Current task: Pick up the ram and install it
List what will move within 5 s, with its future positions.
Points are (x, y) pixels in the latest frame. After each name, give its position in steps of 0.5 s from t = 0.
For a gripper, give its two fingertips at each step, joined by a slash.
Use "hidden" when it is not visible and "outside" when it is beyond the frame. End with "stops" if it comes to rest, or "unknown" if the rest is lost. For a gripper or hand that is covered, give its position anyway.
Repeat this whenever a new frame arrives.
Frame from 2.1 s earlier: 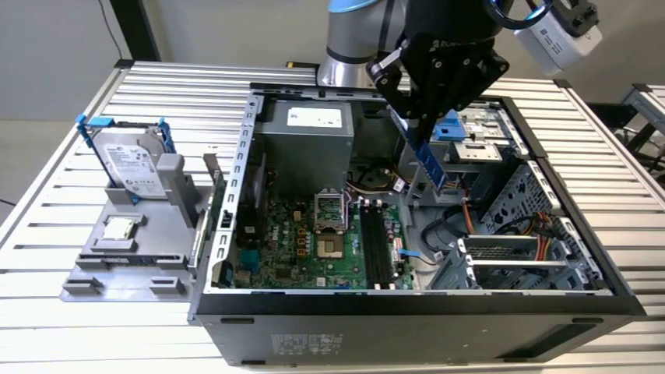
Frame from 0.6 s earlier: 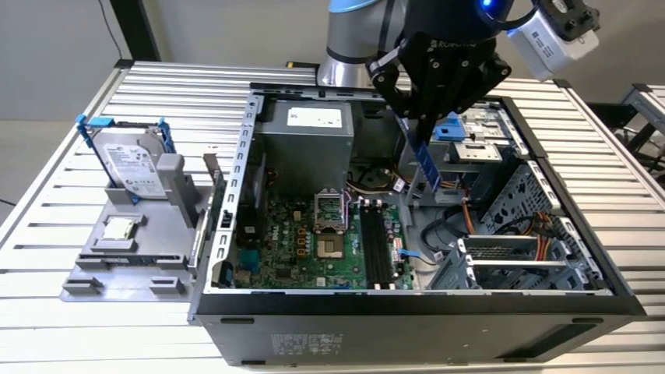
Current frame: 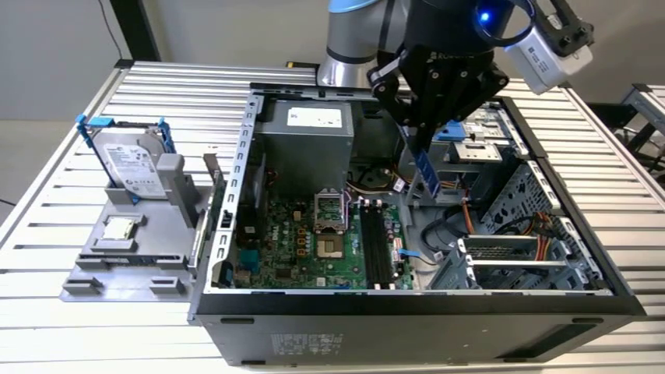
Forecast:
blue RAM stick: (419, 155) (422, 159) (422, 164) (420, 170) (419, 174) (417, 177) (416, 181) (415, 184) (412, 188) (410, 191) (408, 195)
gripper: (417, 149)/(417, 149) (420, 152)/(420, 152) (420, 157)/(420, 157) (418, 162)/(418, 162) (416, 166)/(416, 166) (416, 169)/(416, 169) (415, 169)/(415, 169) (413, 175)/(413, 175) (411, 180)/(411, 180) (410, 184)/(410, 184) (407, 189)/(407, 189)

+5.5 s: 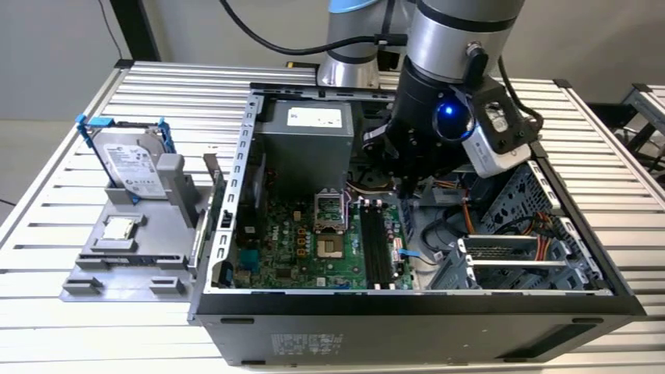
blue RAM stick: (405, 198) (402, 203) (401, 206) (399, 209) (398, 210) (397, 214) (396, 218) (395, 222) (394, 226) (392, 230) (391, 234)
gripper: (403, 194)/(403, 194) (400, 198)/(400, 198) (399, 202)/(399, 202) (398, 204)/(398, 204) (396, 205)/(396, 205) (395, 209)/(395, 209) (395, 213)/(395, 213) (393, 217)/(393, 217) (392, 221)/(392, 221) (391, 224)/(391, 224) (390, 228)/(390, 228)

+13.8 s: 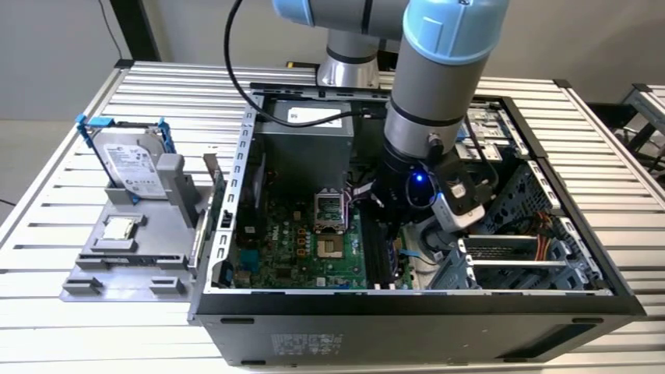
gripper: (389, 235)/(389, 235) (389, 235)/(389, 235) (388, 236)/(388, 236) (388, 236)/(388, 236) (387, 237)/(387, 237) (387, 237)/(387, 237) (387, 237)/(387, 237) (386, 239)/(386, 239) (386, 239)/(386, 239) (386, 239)/(386, 239) (416, 234)/(359, 234)

